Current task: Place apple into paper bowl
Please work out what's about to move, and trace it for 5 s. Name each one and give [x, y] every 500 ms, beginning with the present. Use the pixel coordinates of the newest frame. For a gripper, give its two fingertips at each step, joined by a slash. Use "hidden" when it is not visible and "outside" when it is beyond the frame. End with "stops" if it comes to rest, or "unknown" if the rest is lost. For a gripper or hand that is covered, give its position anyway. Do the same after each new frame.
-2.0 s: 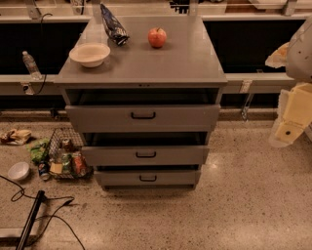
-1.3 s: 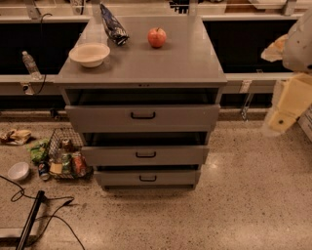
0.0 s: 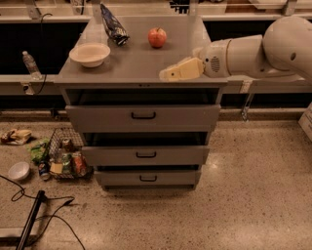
robot gripper: [162, 76]/[194, 52] [161, 73]/[194, 49] [152, 66]/[188, 42] [145, 57]/[183, 35] [144, 54]/[183, 33] [141, 52]/[181, 31] [136, 47]/[177, 26] [132, 42]/[173, 24] [133, 38]/[174, 24] [134, 39]/[174, 27] [135, 39]/[174, 29]

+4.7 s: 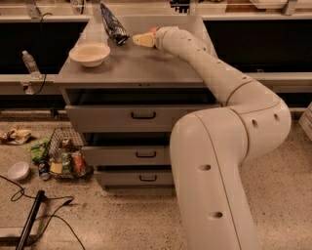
red apple: [157, 38] [157, 38] [153, 38] [149, 35] [142, 28] [124, 30] [107, 33] [93, 37] [90, 41] [90, 44] [90, 45]
robot gripper: [135, 40]/[175, 28] [135, 39]/[173, 29] [141, 36]/[157, 30] [138, 33]/[154, 28] [132, 27]/[146, 20] [113, 29]/[125, 20] [96, 33]/[106, 23] [82, 39]/[92, 27] [80, 44]/[89, 31] [80, 47]/[88, 35] [80, 49]/[89, 36]

